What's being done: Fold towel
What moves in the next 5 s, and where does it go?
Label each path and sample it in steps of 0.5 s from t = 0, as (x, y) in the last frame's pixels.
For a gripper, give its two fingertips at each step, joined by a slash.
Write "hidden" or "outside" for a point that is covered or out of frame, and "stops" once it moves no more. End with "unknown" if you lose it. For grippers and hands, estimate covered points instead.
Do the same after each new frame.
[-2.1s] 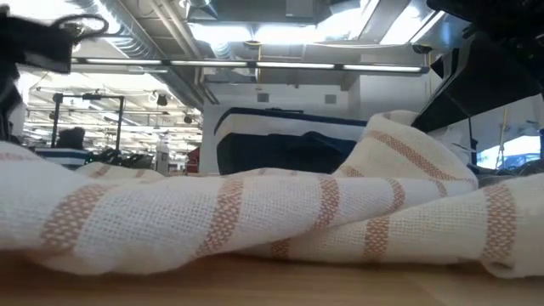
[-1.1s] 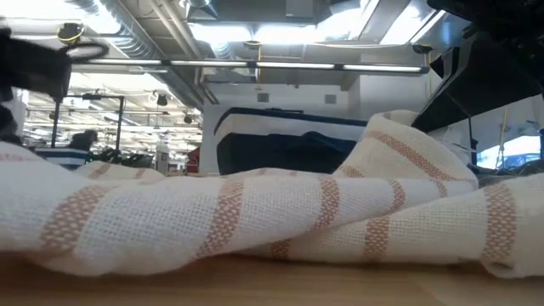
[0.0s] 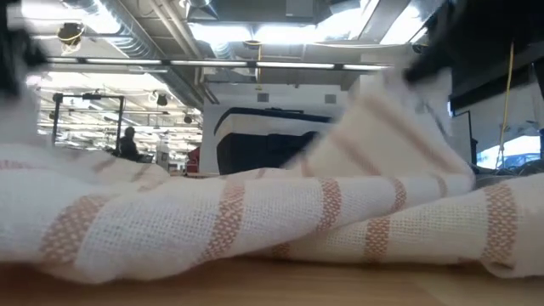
white towel with red stripes: (259, 200) (226, 124) (219, 90) (230, 85) (240, 85) (231, 64) (221, 66) (219, 76) (217, 85) (255, 125) (272, 153)
robot's left gripper: (16, 93)/(15, 92) outside outside outside outside outside outside outside outside outside outside
robot's right gripper: (406, 75)/(406, 75) outside outside outside outside outside outside outside outside outside outside

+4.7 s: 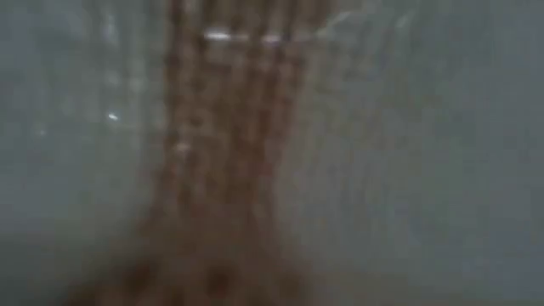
robot's right gripper: outside outside (410, 56)/(409, 56) (408, 143)/(407, 142) (500, 172)/(497, 172) (538, 163)/(482, 161) (523, 161)/(465, 157) outside outside outside outside

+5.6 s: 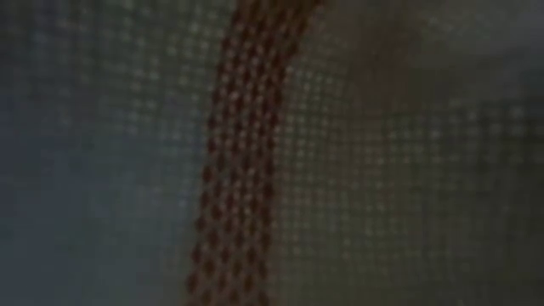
white towel with red stripes: (272, 153) (267, 181) (262, 209) (259, 225) (259, 227) (259, 229) (266, 229) (275, 229) (276, 233) (272, 239) (267, 243)
robot's right gripper: (378, 50)/(378, 50) (357, 137)/(357, 137) (364, 157)/(364, 157) (358, 159)/(358, 159) (357, 164)/(357, 163) (374, 151)/(369, 143) (442, 168)/(404, 167) (472, 221)/(440, 207) (501, 126)/(418, 154) outside (428, 112)/(390, 125)

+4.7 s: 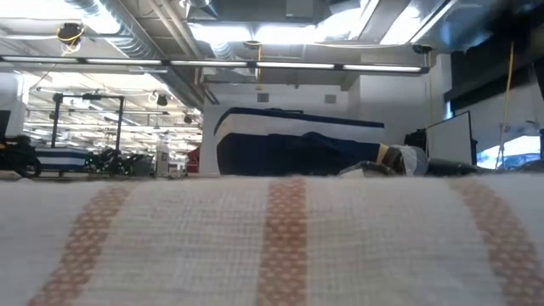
white towel with red stripes: (272, 240) (264, 245) stops
robot's right gripper: outside outside/(472, 254) (489, 75)/(416, 112) outside outside/(524, 79) (534, 288)/(450, 251) outside (465, 137)/(423, 134) (472, 183)/(415, 179) (485, 194)/(424, 188) (426, 159)/(396, 151)

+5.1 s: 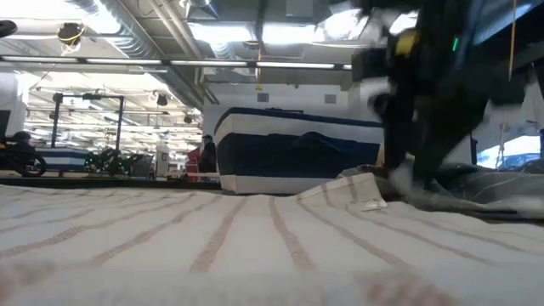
white towel with red stripes: (264, 243) (264, 243) (264, 243) (264, 243) (264, 243) (264, 243) (264, 243) (264, 243) (264, 242) (264, 239) (249, 216)
robot's right gripper: (416, 181)/(389, 172) (478, 191)/(450, 184) (383, 73)/(359, 107) (389, 116)/(363, 137) (387, 132)/(363, 150) (388, 135)/(363, 152) (423, 195)/(378, 198) (428, 252)/(384, 231) (434, 259)/(407, 244) (419, 251)/(418, 250) (399, 148)/(399, 148)

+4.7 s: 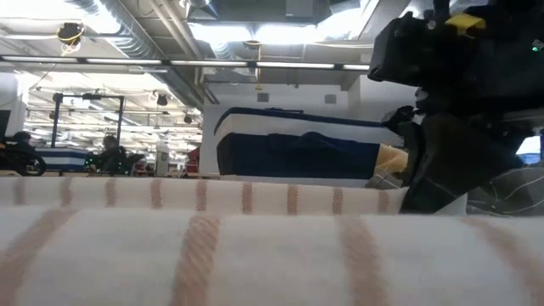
white towel with red stripes: (264, 238) (239, 201) (214, 165) (212, 149) (247, 162) (272, 188) (272, 233) stops
robot's left gripper: outside outside outside (50, 42)/(50, 42) outside outside outside outside outside (71, 64)/(49, 46) (165, 144)/(143, 140)
robot's right gripper: (409, 233)/(408, 232) (384, 102)/(384, 102) (378, 82)/(378, 82) (361, 62)/(361, 62) (462, 116)/(461, 115) outside outside (477, 171)/(436, 169) outside/(512, 225) outside outside

